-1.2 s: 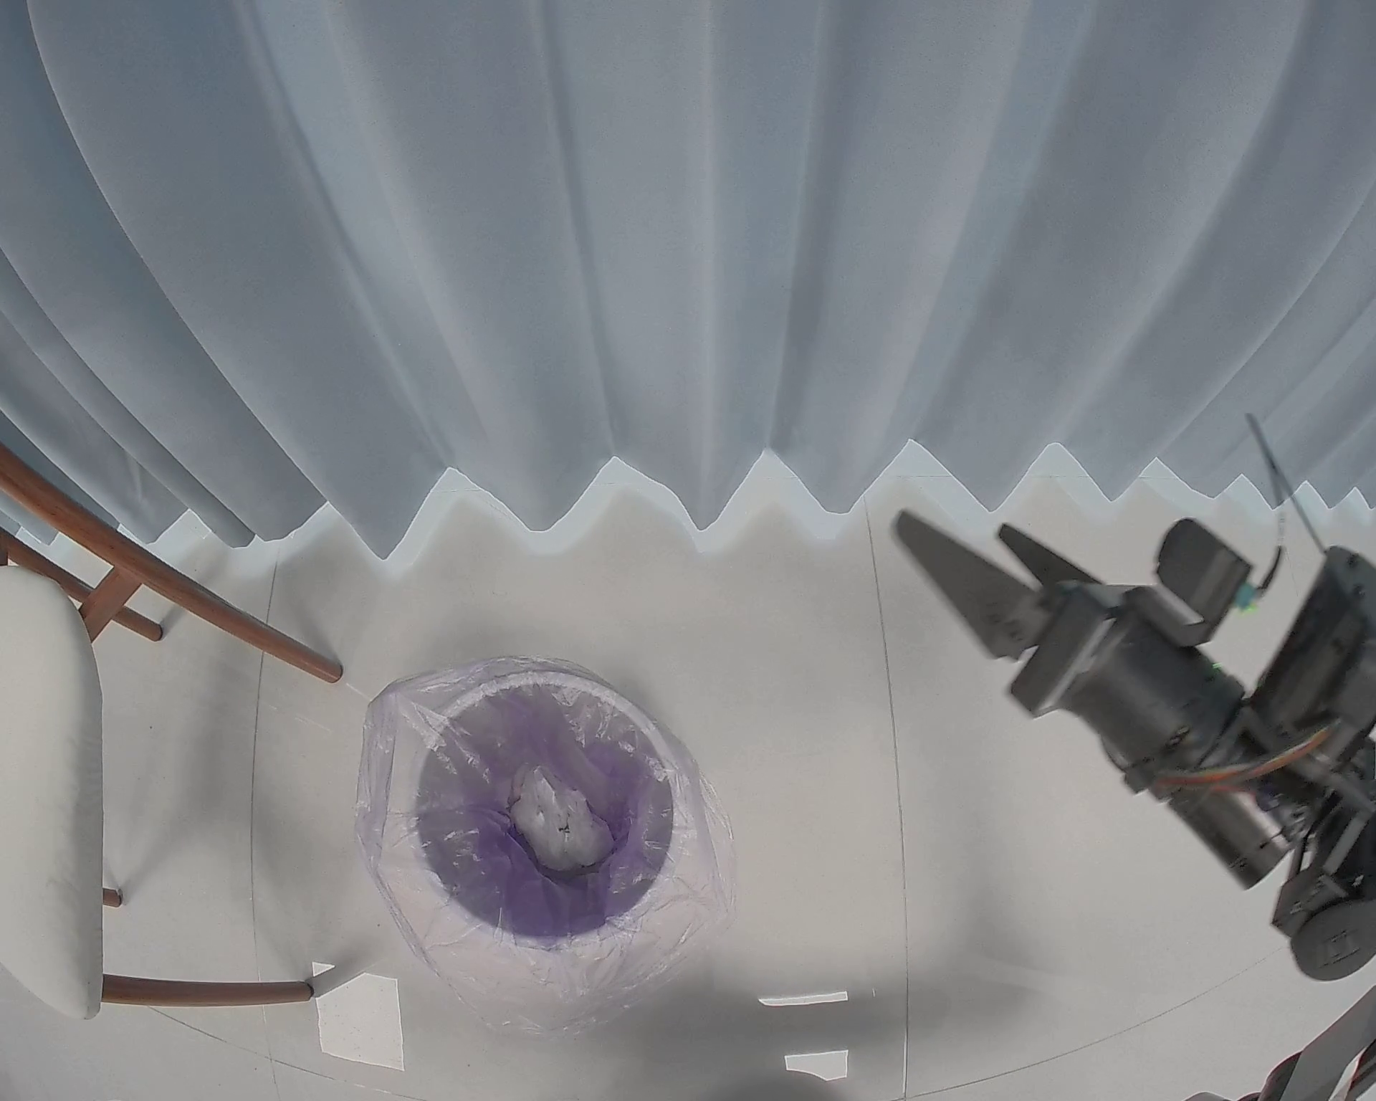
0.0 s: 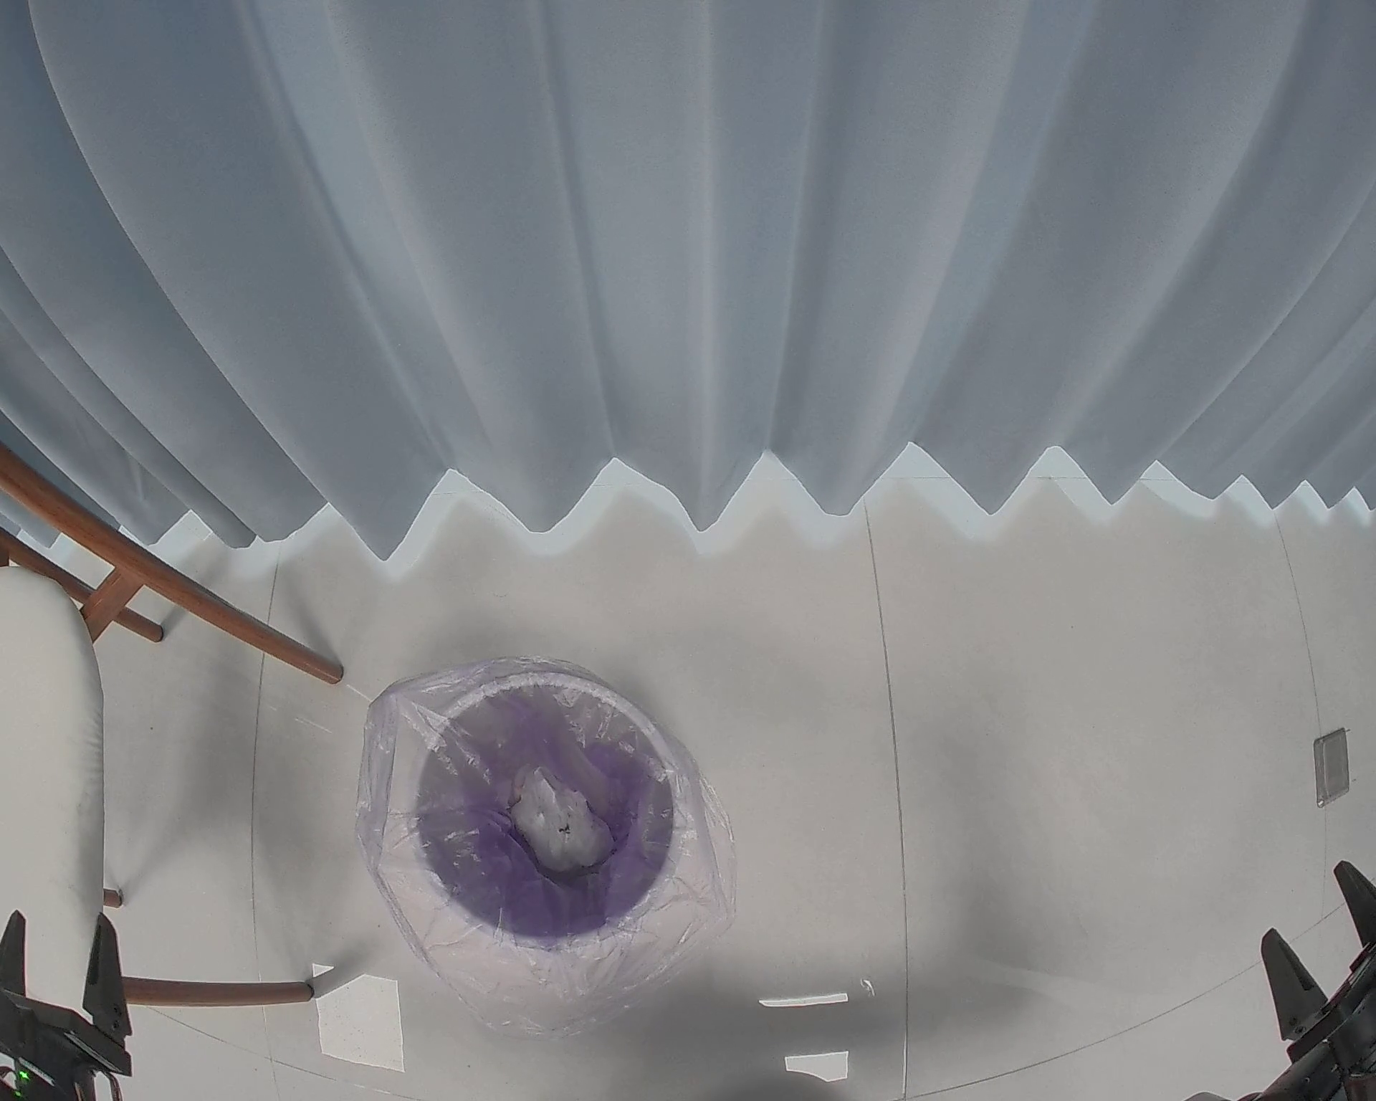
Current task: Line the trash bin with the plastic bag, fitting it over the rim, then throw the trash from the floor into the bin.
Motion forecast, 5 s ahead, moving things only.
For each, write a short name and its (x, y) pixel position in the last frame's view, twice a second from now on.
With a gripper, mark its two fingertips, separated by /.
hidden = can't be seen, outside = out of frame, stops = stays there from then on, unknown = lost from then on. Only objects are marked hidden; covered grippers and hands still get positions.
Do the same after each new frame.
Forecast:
robot's left gripper: (23, 914)/(107, 921) (48, 925)/(143, 951) (68, 928)/(166, 971) stops
robot's right gripper: (1271, 935)/(1338, 873) (1271, 949)/(1341, 879) (1292, 930)/(1360, 870) stops

